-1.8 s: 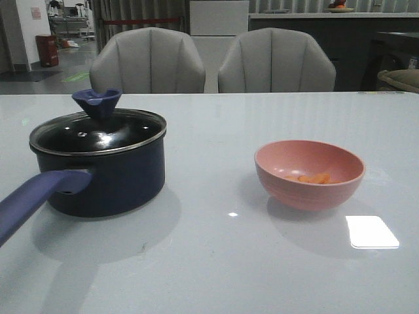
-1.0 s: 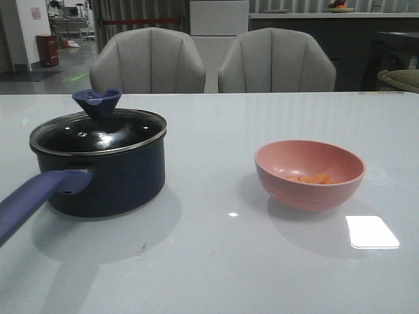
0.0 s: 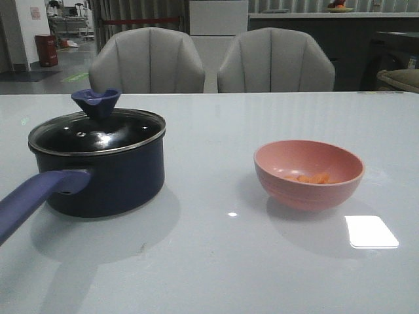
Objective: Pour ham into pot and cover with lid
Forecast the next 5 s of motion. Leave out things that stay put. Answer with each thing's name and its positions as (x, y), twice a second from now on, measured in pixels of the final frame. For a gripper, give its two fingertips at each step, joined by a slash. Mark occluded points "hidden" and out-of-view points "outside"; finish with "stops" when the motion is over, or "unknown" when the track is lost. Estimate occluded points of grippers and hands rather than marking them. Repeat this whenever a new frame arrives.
glass lid with blue knob: (98, 127) (98, 127) (98, 127) (98, 127) (98, 127) (98, 127) (98, 127) (98, 127) (90, 104) (17, 64) hidden
left gripper: outside outside outside outside (36, 54)/(93, 58) (74, 75)/(130, 80) (74, 102)/(129, 107) (75, 110)/(128, 116) (65, 85)/(121, 90) outside outside

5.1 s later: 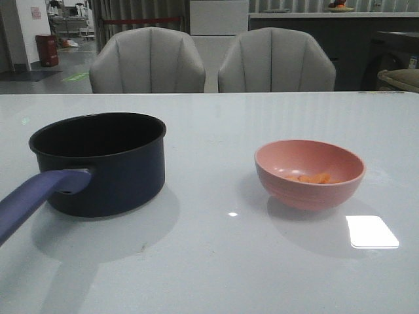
pink bowl: (310, 174) (310, 174) (310, 174) (310, 174) (310, 174) (310, 174) (310, 174) (310, 174) (311, 174) (312, 173) (302, 147)
orange ham slices: (312, 180) (312, 180) (312, 180) (312, 180) (312, 180) (312, 180) (312, 180) (312, 180) (313, 180) (315, 179) (306, 154)
right gripper: outside outside outside outside outside outside outside outside (350, 153)/(391, 152) (343, 168)/(369, 170) (331, 153)/(346, 156)

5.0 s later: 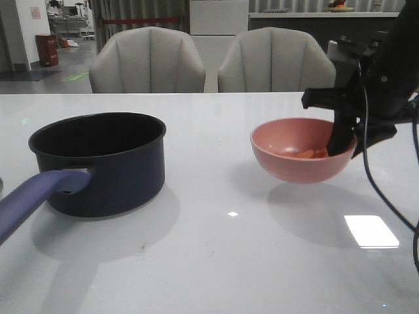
pink bowl: (304, 149) (220, 54) (128, 46) (109, 55) (97, 62) (93, 52) (107, 29) (216, 46) (307, 108) (326, 159) (326, 173)
orange ham slices: (308, 156) (226, 60) (123, 65) (110, 85) (104, 112) (107, 134) hidden hidden hidden hidden hidden
right gripper: (333, 154)/(348, 158) (250, 55)/(266, 57) (165, 45)/(179, 43) (131, 61)/(144, 41) (114, 82)/(123, 53) (112, 80)/(120, 58) (116, 25)/(137, 23) (235, 37)/(256, 44) (332, 109)/(349, 110) (349, 152)/(367, 152) (344, 128)/(373, 128)

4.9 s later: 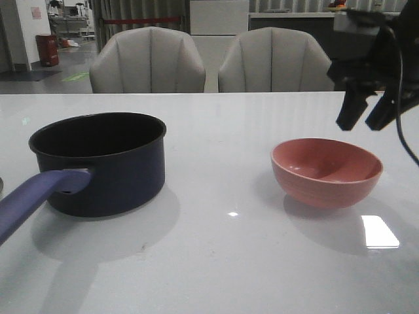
glass lid with blue knob: (0, 186) (0, 186) (0, 186) (0, 186) (0, 186) (0, 186) (0, 186) (0, 186) (0, 186) (0, 165) (15, 109)

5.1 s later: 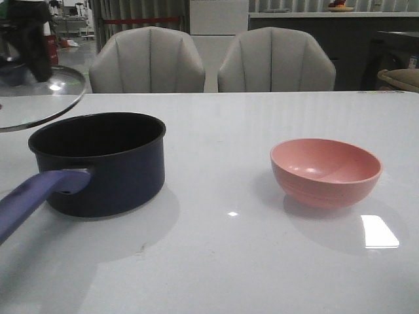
glass lid with blue knob: (20, 96) (96, 120) (96, 120) (99, 126) stops
left gripper: (0, 78)/(43, 80) (73, 104)/(122, 105) (73, 105)/(122, 107) (79, 110)/(127, 113) (76, 111)/(126, 116) (62, 82)/(115, 86) (41, 32)/(97, 34) outside outside outside outside

